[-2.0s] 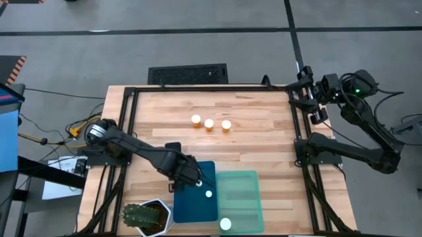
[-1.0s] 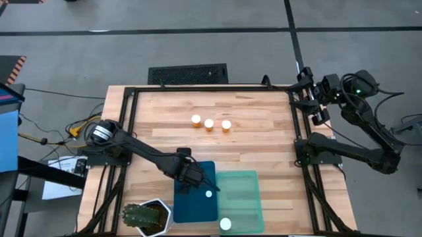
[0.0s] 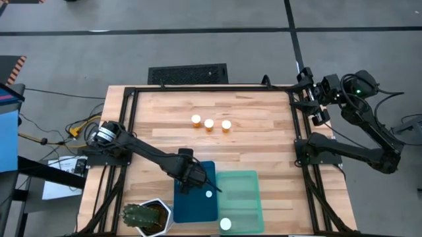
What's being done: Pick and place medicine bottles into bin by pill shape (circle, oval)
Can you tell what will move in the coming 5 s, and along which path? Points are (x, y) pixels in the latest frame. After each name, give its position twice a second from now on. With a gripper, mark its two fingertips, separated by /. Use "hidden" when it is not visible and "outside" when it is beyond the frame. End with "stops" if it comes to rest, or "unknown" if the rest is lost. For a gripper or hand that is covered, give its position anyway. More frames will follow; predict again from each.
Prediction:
robot's left gripper: (188, 167)/(187, 177) (193, 146)/(194, 158) (203, 108)/(206, 118) (198, 112)/(199, 121) (197, 113)/(198, 124) (198, 116)/(198, 126) (197, 109)/(198, 120) (198, 110)/(199, 121) (198, 113)/(198, 124) (197, 115)/(197, 122) (199, 112)/(200, 120)
robot's right gripper: (290, 103)/(285, 89) (287, 104)/(282, 91) (277, 108)/(274, 97) (277, 108)/(274, 98) stops

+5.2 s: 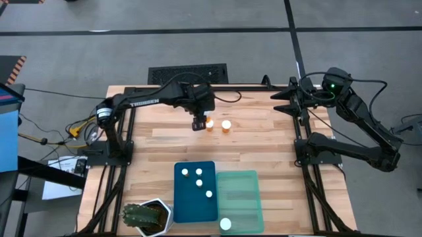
orange white-capped medicine bottle: (206, 117) (213, 140) (220, 164) (226, 183) hidden hidden hidden hidden hidden hidden hidden
robot's left gripper: (204, 110)/(205, 119) (222, 127)/(222, 138) (226, 151)/(225, 163) (227, 178)/(225, 190) (230, 188)/(227, 199) (226, 192)/(222, 202) (227, 189)/(224, 199) stops
robot's right gripper: (274, 108)/(271, 97) (274, 110)/(271, 100) (273, 111)/(271, 102) (273, 114)/(271, 106) (272, 120)/(270, 112) stops

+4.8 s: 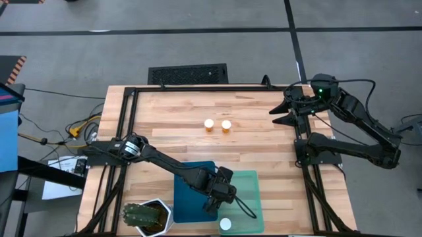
robot's left gripper: (227, 189)/(222, 201) (229, 177)/(224, 191) (229, 124)/(229, 137) (231, 118)/(230, 131) (230, 118)/(230, 130) (228, 121)/(228, 133) (227, 122)/(227, 130) (229, 123)/(229, 132) (232, 118)/(232, 128) (228, 122)/(228, 135) (227, 120)/(227, 131)

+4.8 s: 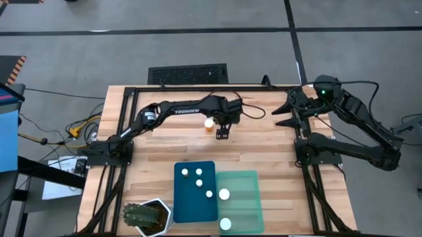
robot's left gripper: (226, 120)/(226, 132) (226, 123)/(226, 132) (226, 123)/(226, 131) (234, 135)/(233, 144) (242, 170)/(239, 181) (241, 195)/(236, 204) (239, 203)/(233, 211) (237, 199)/(231, 208) (239, 195)/(230, 208) (236, 134)/(235, 149) (218, 112)/(218, 125)

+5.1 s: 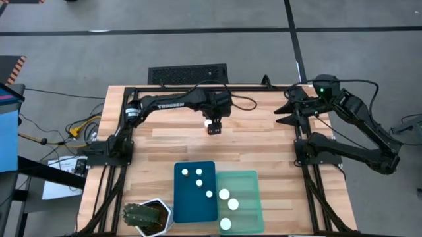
orange white-capped medicine bottle: (209, 125) hidden hidden hidden (225, 132) (225, 131) (224, 131) hidden hidden (224, 121) (238, 114)
robot's left gripper: (218, 114)/(219, 126) (210, 118)/(211, 129) (209, 120)/(210, 128) (212, 121)/(213, 129) (217, 122)/(218, 128) (222, 117)/(226, 129) (212, 99)/(217, 110) (203, 105)/(209, 117) (202, 109)/(207, 122) (200, 109)/(205, 122) (206, 101)/(212, 114)
robot's right gripper: (276, 121)/(274, 112) (276, 121)/(274, 112) (276, 121)/(274, 112) (276, 121)/(274, 112) (276, 121)/(274, 112) (270, 105)/(275, 100) (235, 125)/(241, 120) (219, 131)/(226, 126) (223, 138)/(229, 133) (223, 134)/(227, 130) (235, 121)/(237, 115)

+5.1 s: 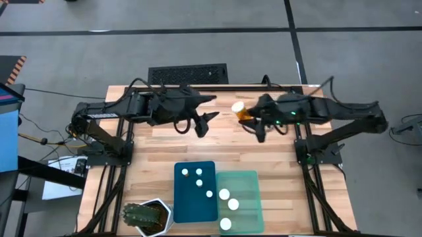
orange white-capped medicine bottle: (242, 112) (241, 122) (238, 125) (235, 128) (232, 130) (232, 130) (232, 129) hidden hidden hidden hidden
robot's left gripper: (210, 99)/(217, 112) (228, 108)/(231, 124) (232, 114)/(234, 130) (231, 115)/(233, 132) (231, 119)/(232, 134) (232, 124)/(232, 134) (232, 124)/(232, 134) (229, 133)/(230, 144) (236, 169)/(235, 178) (234, 177)/(233, 186) (234, 176)/(233, 187)
robot's right gripper: (239, 121)/(241, 114) (240, 132)/(241, 123) (239, 132)/(241, 124) (235, 138)/(236, 129) (232, 142)/(233, 133) (232, 142)/(233, 133) (235, 147)/(235, 135) (267, 146)/(268, 134) (273, 141)/(275, 129) stops

